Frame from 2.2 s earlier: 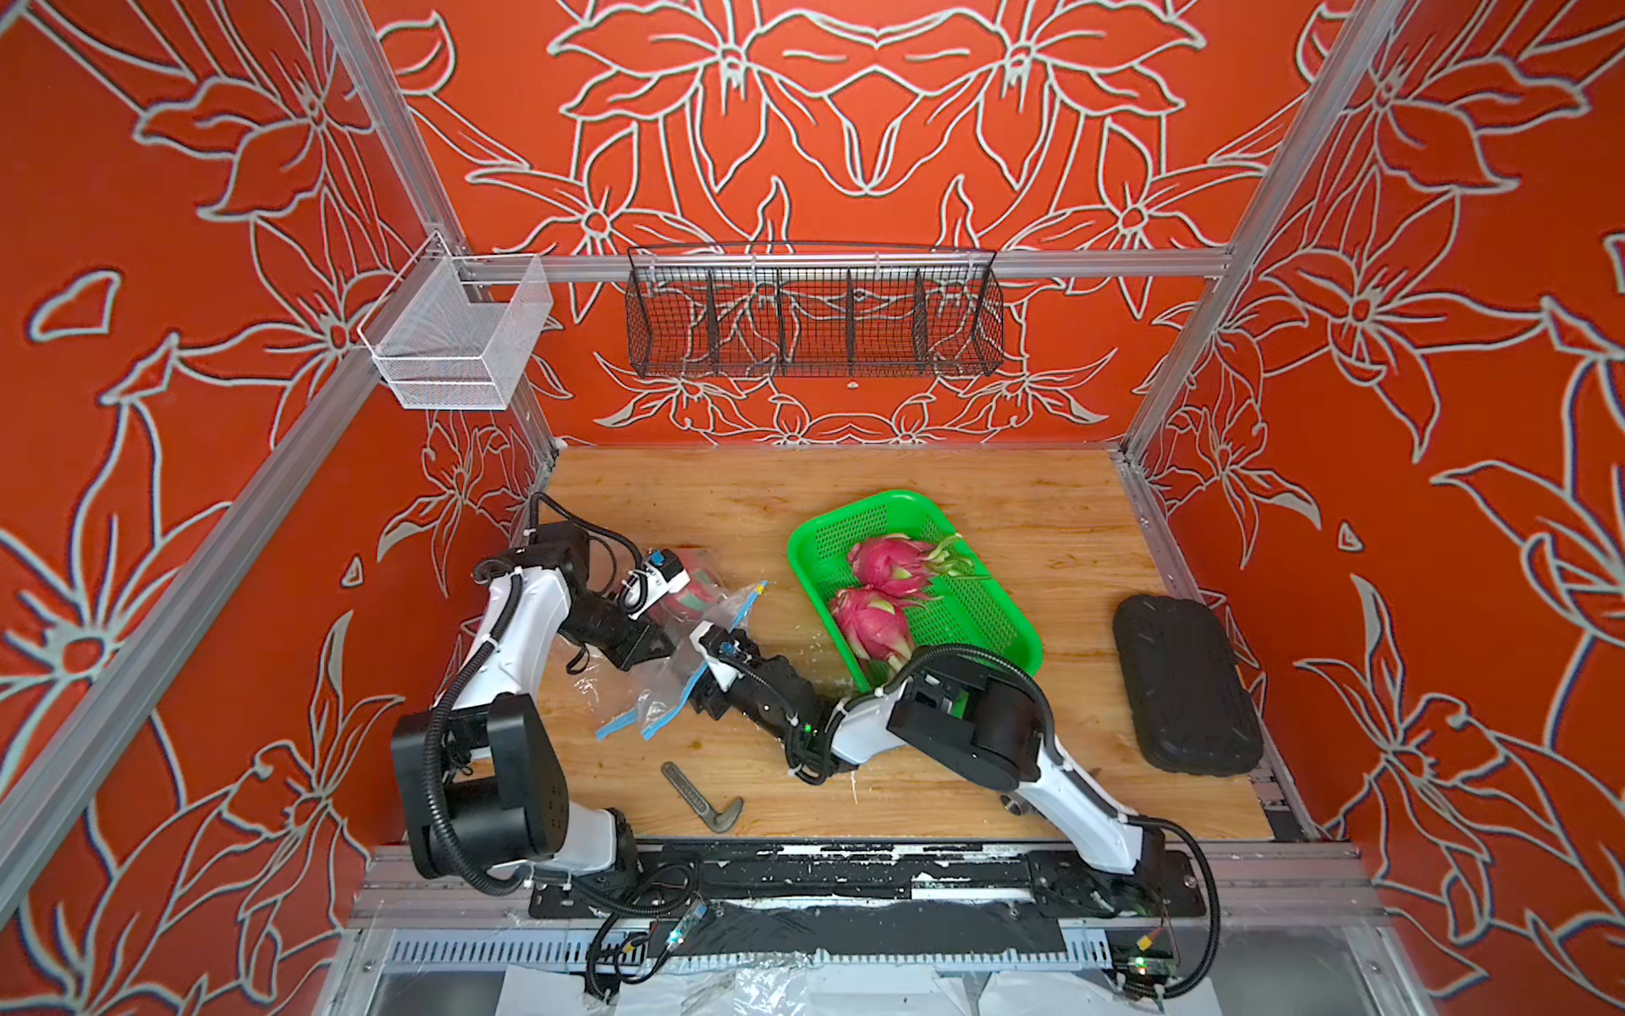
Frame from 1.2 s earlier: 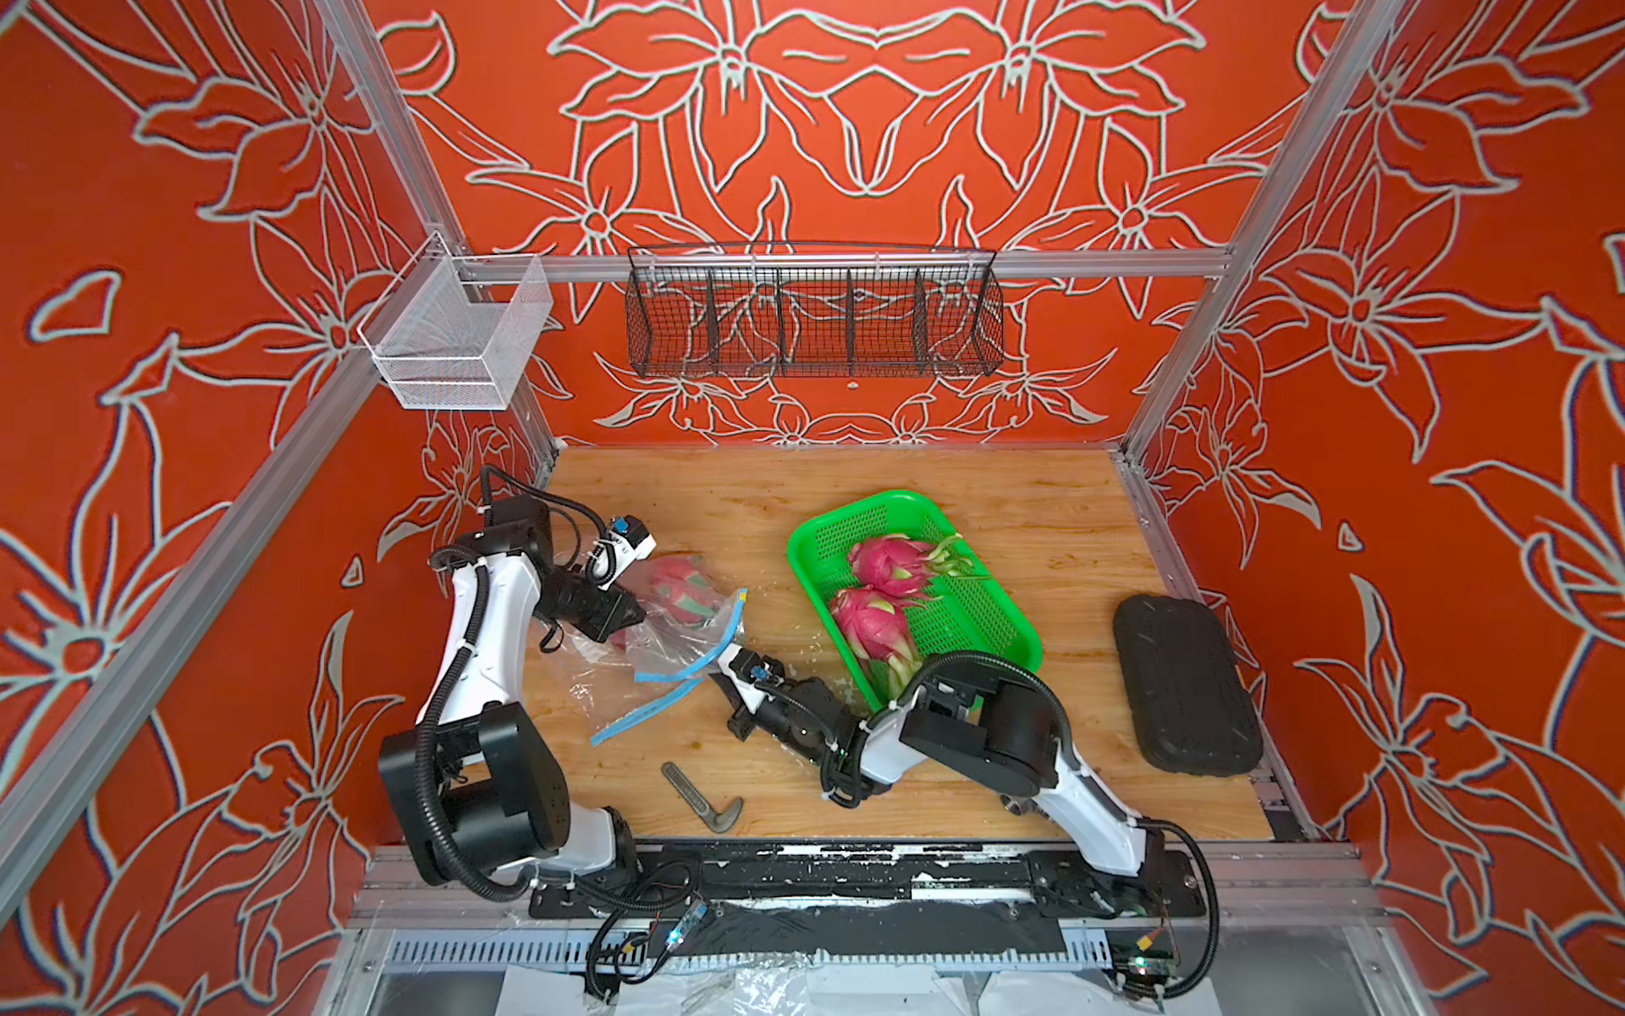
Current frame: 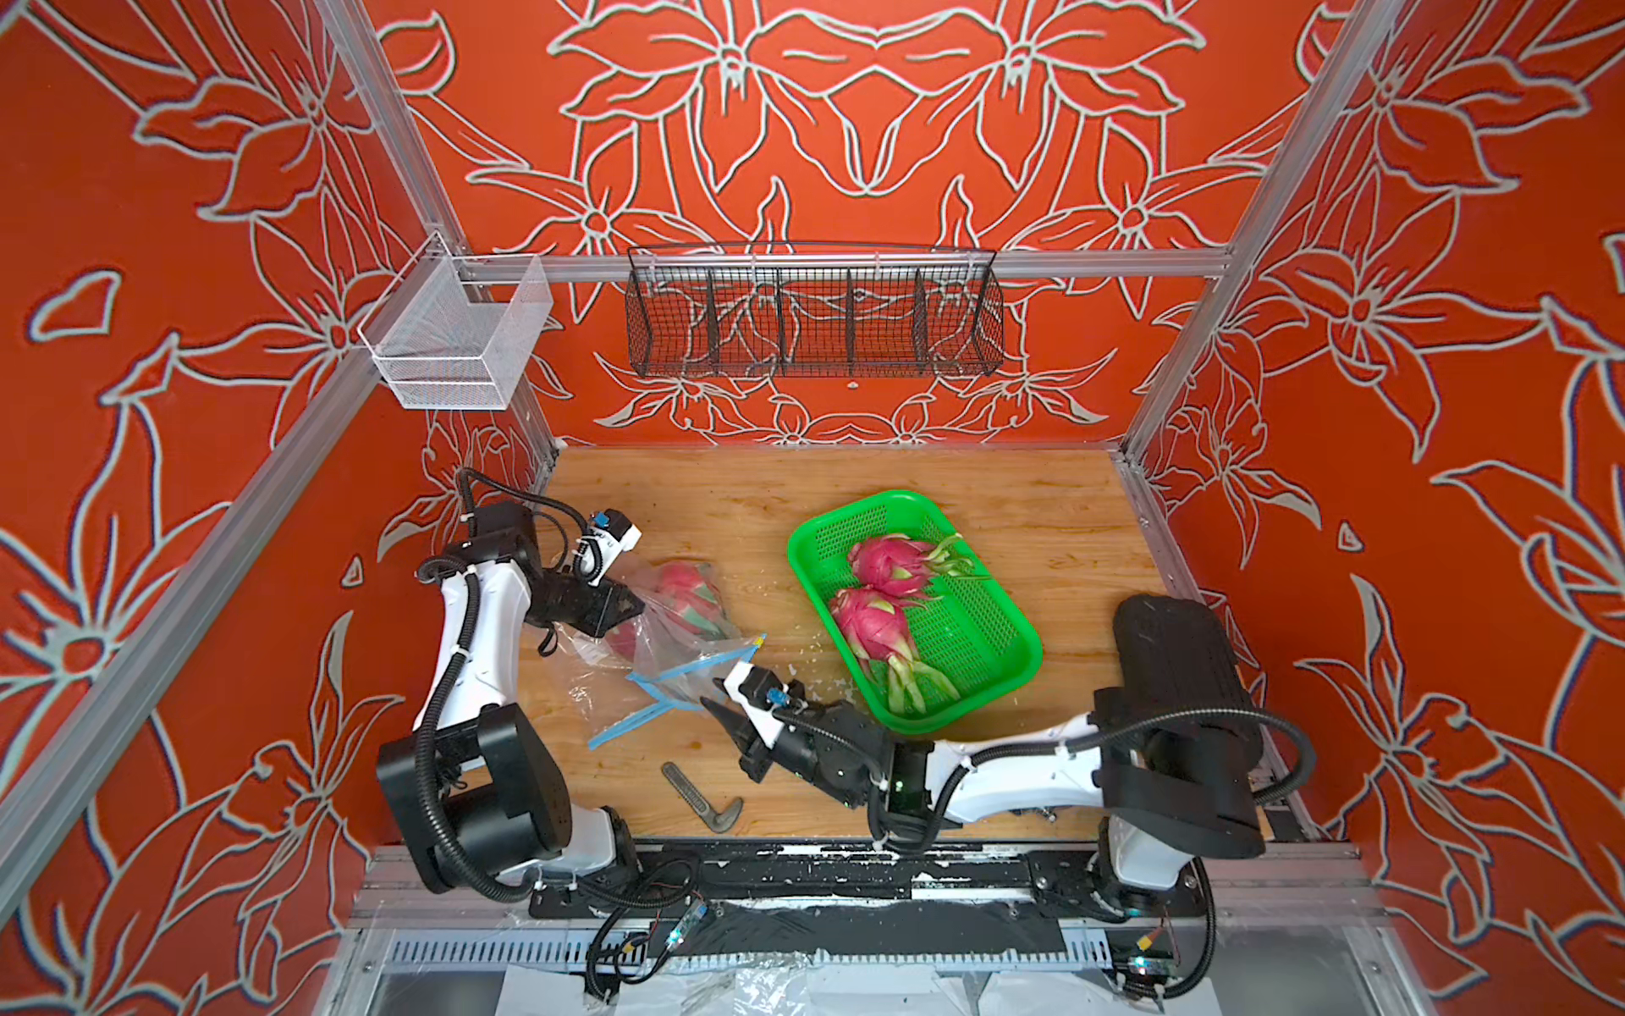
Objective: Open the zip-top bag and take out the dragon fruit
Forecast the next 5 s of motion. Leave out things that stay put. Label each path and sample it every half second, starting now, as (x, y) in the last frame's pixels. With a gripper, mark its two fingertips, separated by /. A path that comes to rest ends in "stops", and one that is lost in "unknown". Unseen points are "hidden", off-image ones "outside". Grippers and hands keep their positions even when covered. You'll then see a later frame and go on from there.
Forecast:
left gripper: (635, 617)/(645, 607) (641, 626)/(651, 616) (626, 623)/(635, 613) (618, 613)/(627, 603) (635, 615)/(645, 605) (635, 616)/(643, 606) (632, 617)/(640, 607) (634, 621)/(644, 611) (616, 631)/(627, 621) (617, 673)/(627, 662) (625, 675)/(635, 665)
right gripper: (698, 704)/(708, 691) (689, 686)/(702, 671) (695, 676)/(709, 658) (697, 670)/(712, 651) (665, 665)/(683, 643) (683, 667)/(700, 646) (684, 663)/(701, 638) (656, 670)/(674, 643) (663, 678)/(679, 653) (685, 678)/(700, 655) (699, 671)/(712, 650)

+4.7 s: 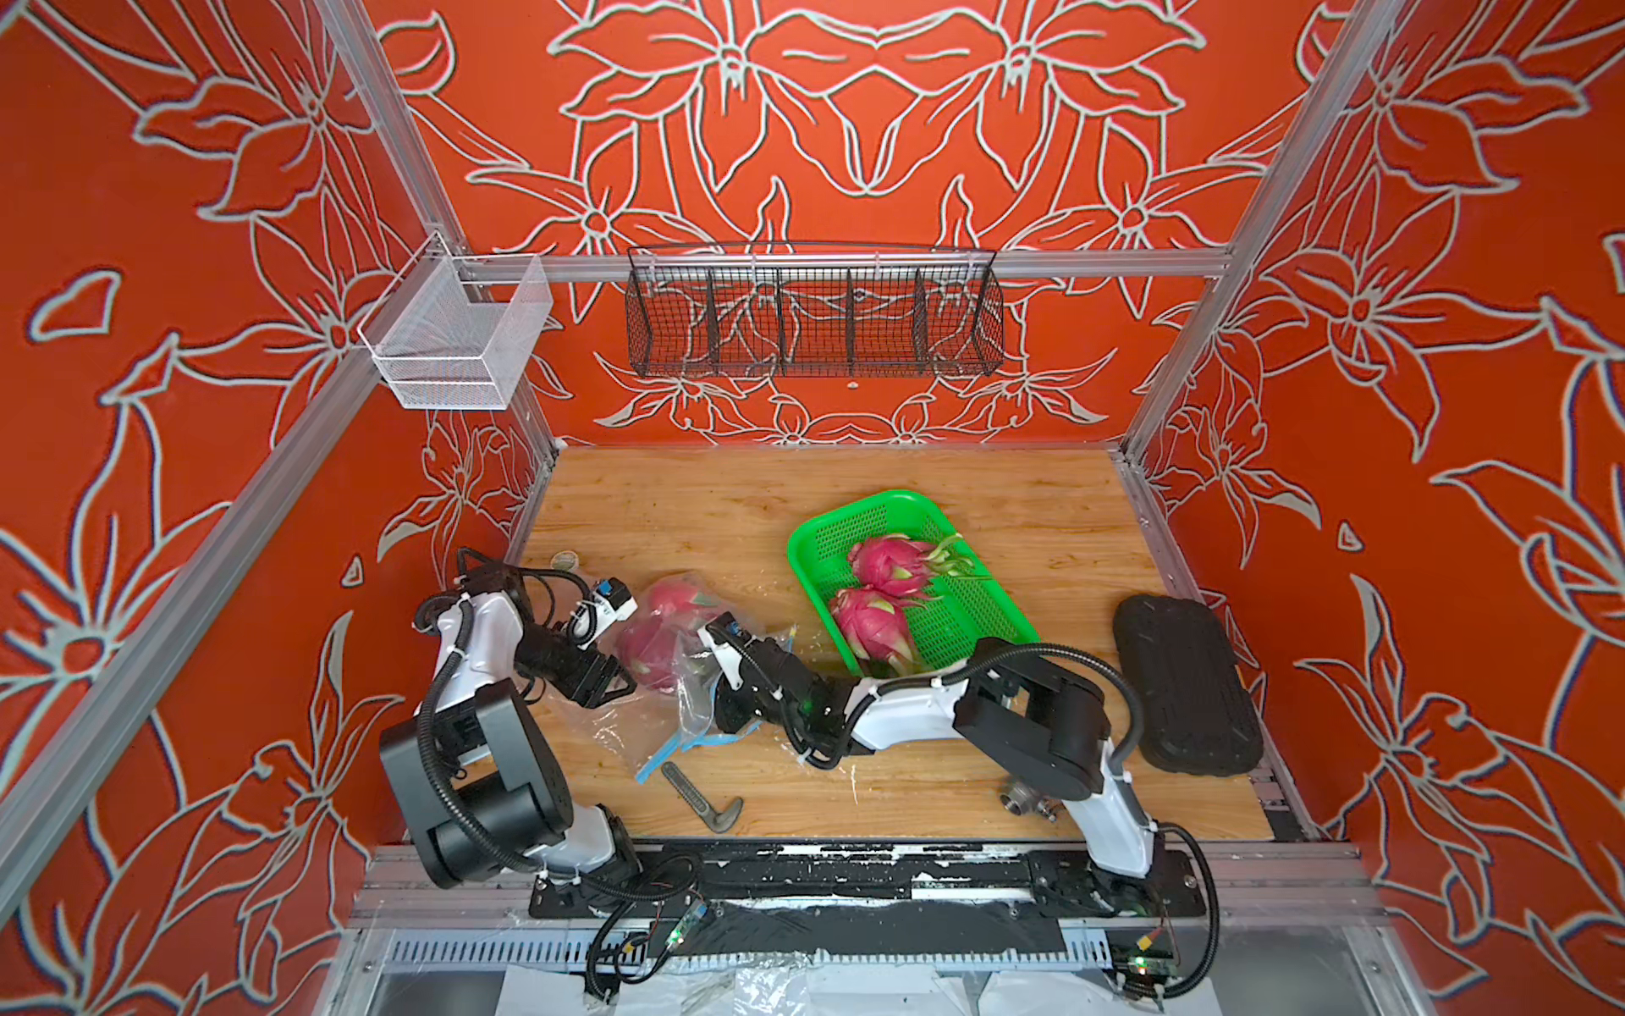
clear zip-top bag: (653, 676) (661, 676) (683, 680) (692, 679) (695, 680) (696, 681) (696, 679) (696, 673) (699, 671) stops
pink dragon fruit: (653, 650) (673, 639) (709, 653) (709, 649) (711, 659) (723, 670) (728, 670) (763, 694) (806, 738) (930, 646) (970, 624)
pink dragon fruit: (675, 610) (684, 605) (706, 611) (706, 610) (708, 612) (710, 612) (707, 608) stops
left gripper: (625, 696)/(635, 686) (624, 663)/(634, 652) (611, 658)/(623, 646) (653, 691)/(664, 680) (658, 689)/(668, 679) (648, 679)/(658, 669) (658, 660)/(668, 649) (645, 644)/(657, 632) stops
right gripper: (691, 676)/(706, 653) (706, 669)/(718, 649) (739, 679)/(750, 661) (737, 672)/(748, 654) (741, 682)/(751, 664) (754, 692)/(764, 675) (760, 693)/(769, 676) (799, 717)/(807, 701) (850, 755)/(858, 743) (952, 691)/(963, 680) (976, 667)/(990, 651)

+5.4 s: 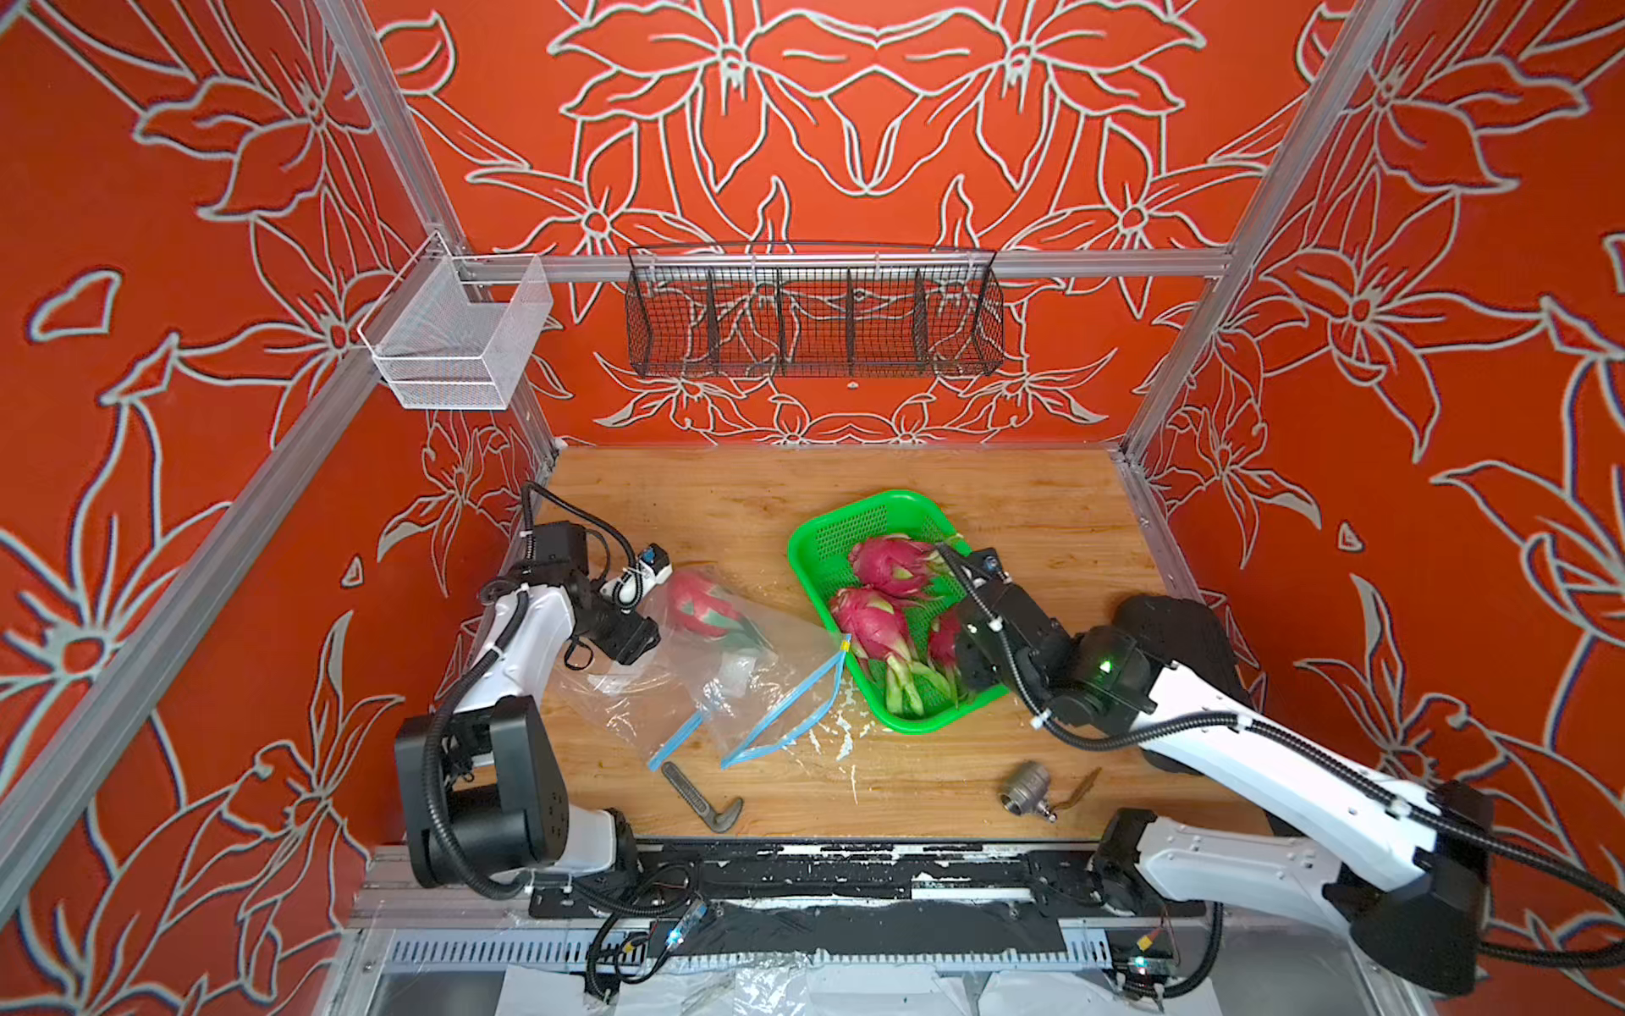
clear zip-top bag: (714, 671) (707, 671) (698, 671) (675, 662) stops
left gripper: (647, 653)/(660, 640) (656, 617)/(666, 604) (666, 599)/(676, 589) (664, 597)/(674, 587) (659, 623)/(669, 613) (654, 655)/(665, 645) (655, 662)/(666, 651) (659, 653)/(671, 641) stops
right gripper: (955, 668)/(970, 645) (830, 717)/(843, 694) (744, 700)/(761, 675) (702, 639)/(722, 617) (709, 629)/(728, 608) (725, 635)/(743, 613) stops

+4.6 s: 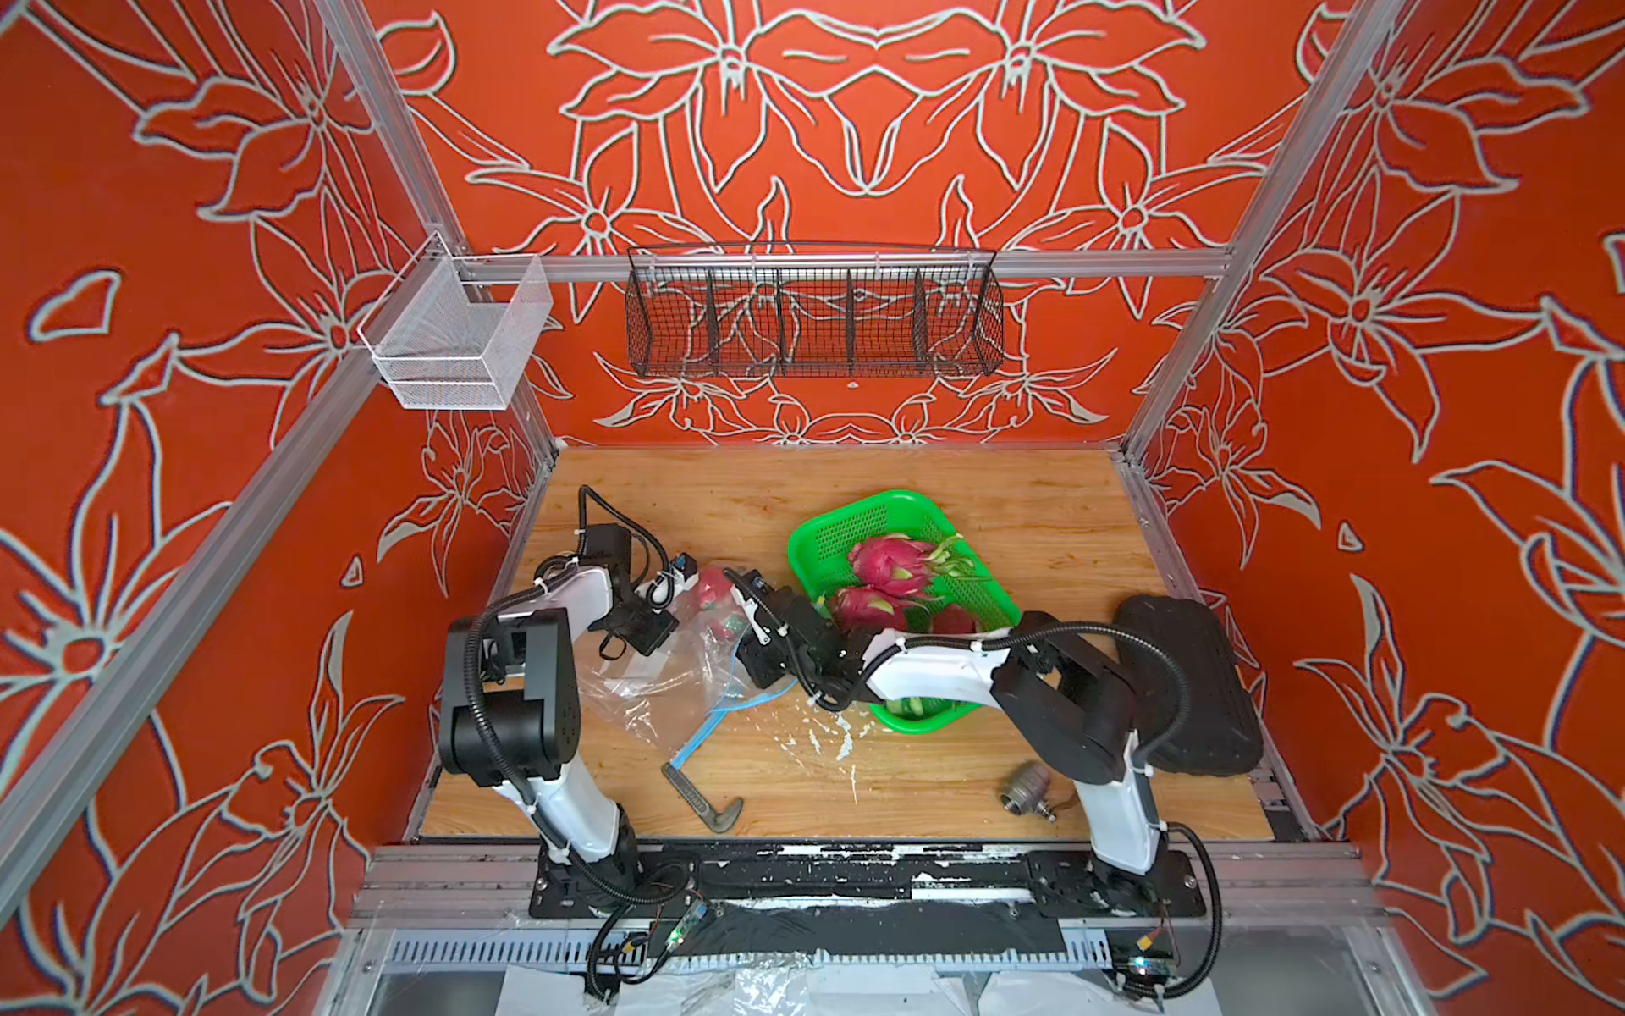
clear zip-top bag: (686, 663) (686, 663) (686, 663) (692, 667) (701, 672) (709, 677) (704, 676) (698, 676) (701, 679) (706, 687) (706, 696)
pink dragon fruit: (719, 594) (719, 594) (712, 594) (719, 598) (729, 604) (739, 609) (729, 609) (717, 613) (719, 622) (727, 638) (729, 652)
left gripper: (663, 645)/(675, 632) (665, 643)/(678, 630) (665, 638)/(678, 626) (669, 639)/(682, 626) (674, 641)/(687, 628) (680, 642)/(692, 630) (677, 641)/(690, 628) (671, 639)/(684, 626) (671, 641)/(684, 628) (683, 634)/(695, 621) (701, 612)/(712, 599)
right gripper: (731, 627)/(747, 607) (731, 627)/(747, 607) (725, 625)/(740, 605) (732, 632)/(748, 612) (743, 642)/(759, 621) (754, 651)/(770, 631) (745, 648)/(761, 627) (738, 648)/(754, 627) (750, 656)/(764, 637) (761, 673)/(773, 656) (758, 687)/(771, 669)

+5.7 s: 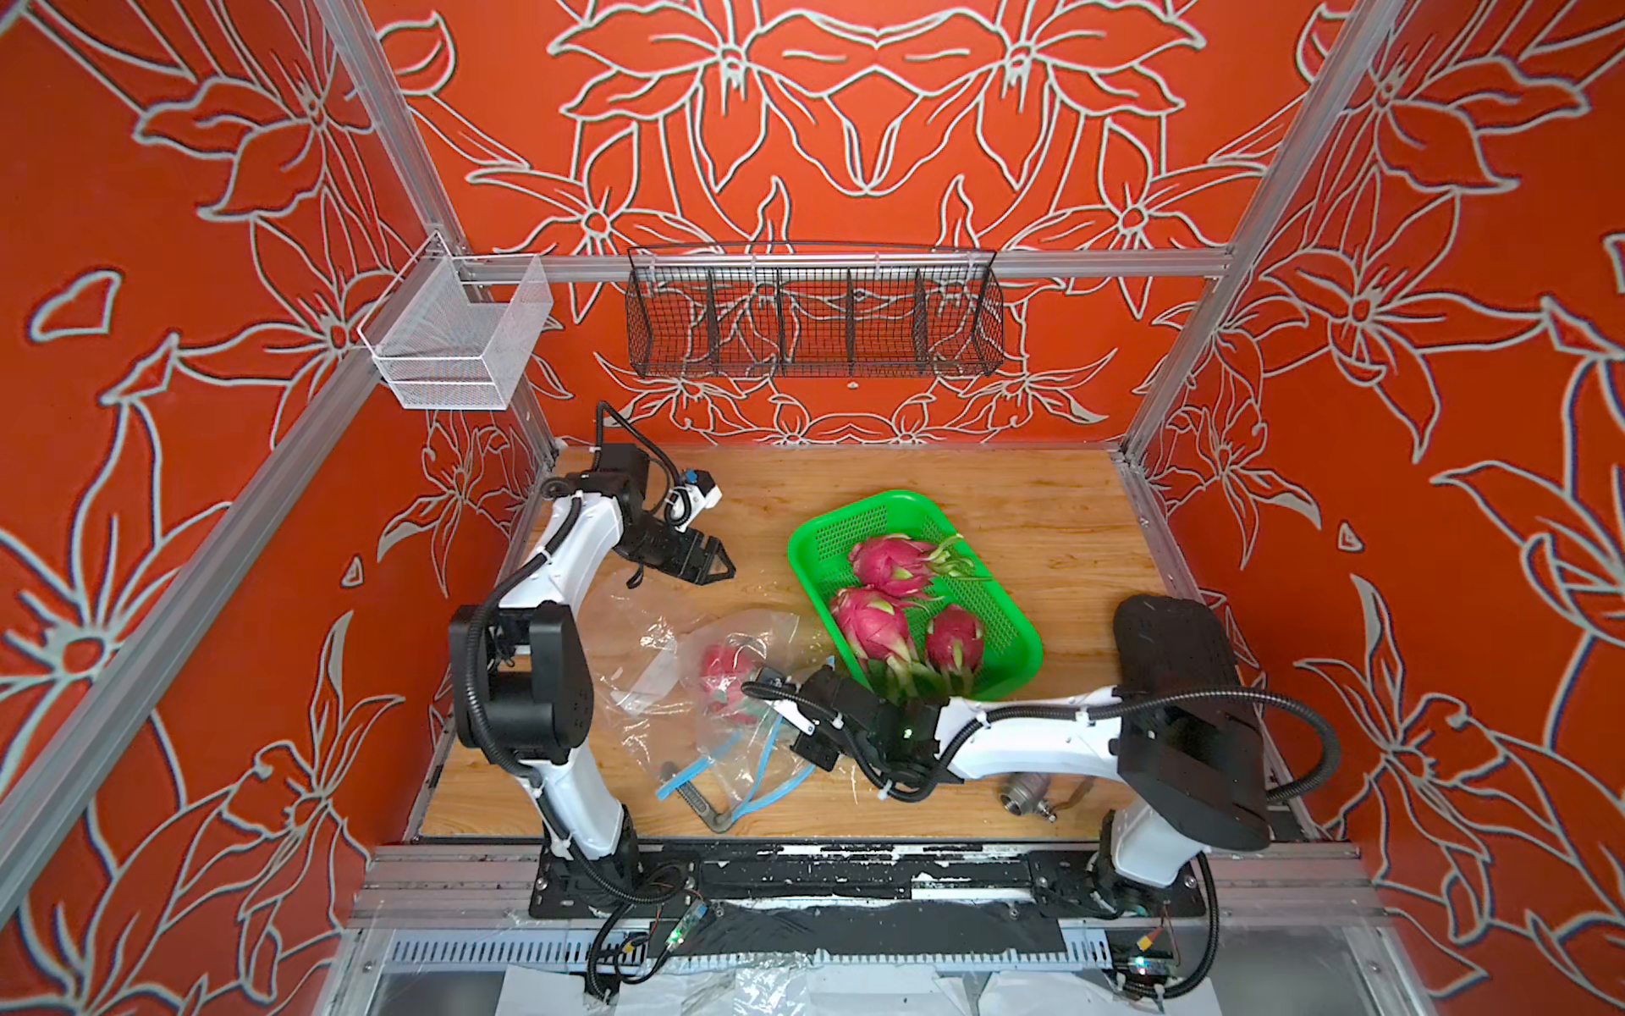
clear zip-top bag: (706, 709) (690, 713) (683, 712) (689, 700) (692, 689) (684, 681) (681, 678) (679, 678) (678, 676) stops
pink dragon fruit: (731, 671) (706, 672) (687, 668) (678, 654) (670, 643) (667, 643) (673, 630) (688, 629) (699, 625) stops
left gripper: (726, 582)/(736, 569) (733, 613)/(744, 602) (725, 625)/(738, 615) (696, 605)/(712, 598) (673, 590)/(691, 585) (675, 591)/(693, 586) (675, 577)/(693, 569) (668, 594)/(686, 584) stops
right gripper: (754, 706)/(767, 688) (735, 708)/(748, 690) (723, 712)/(736, 693) (722, 722)/(736, 699) (719, 721)/(734, 696) (708, 683)/(725, 658) (734, 693)/(749, 665) (741, 695)/(756, 667) (744, 686)/(760, 659) (730, 642)/(747, 619) (713, 630)/(731, 608)

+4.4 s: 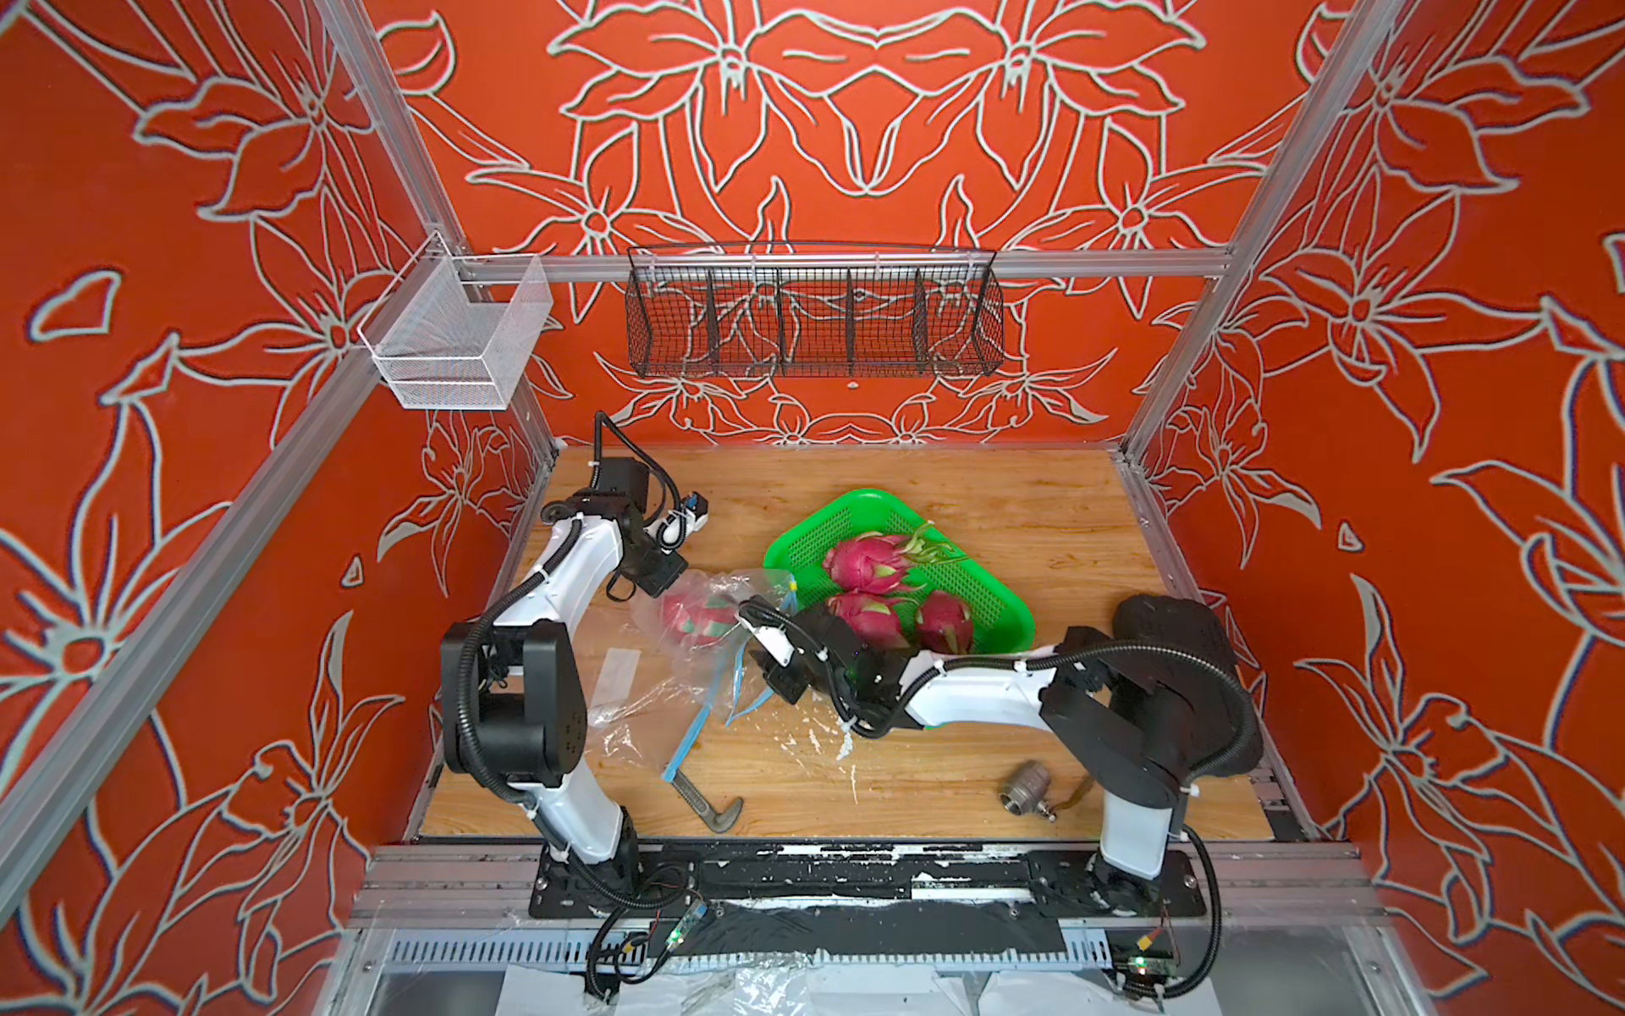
pink dragon fruit: (693, 615) (692, 615) (696, 617) (702, 620) (702, 620) (700, 625) (699, 640) (696, 665) (698, 671) (693, 673) (683, 668)
left gripper: (658, 597)/(675, 589) (660, 599)/(678, 592) (660, 599)/(678, 592) (665, 601)/(683, 592) (668, 602)/(686, 592) (677, 601)/(694, 591) (699, 600)/(717, 590) (709, 632)/(727, 622) stops
right gripper: (734, 645)/(752, 622) (716, 632)/(734, 609) (689, 669)/(705, 645) (708, 679)/(723, 655) (729, 645)/(744, 622) (713, 648)/(729, 625) (688, 688)/(703, 663) (718, 706)/(733, 681) (734, 709)/(749, 683) (724, 701)/(736, 678) (703, 698)/(716, 676)

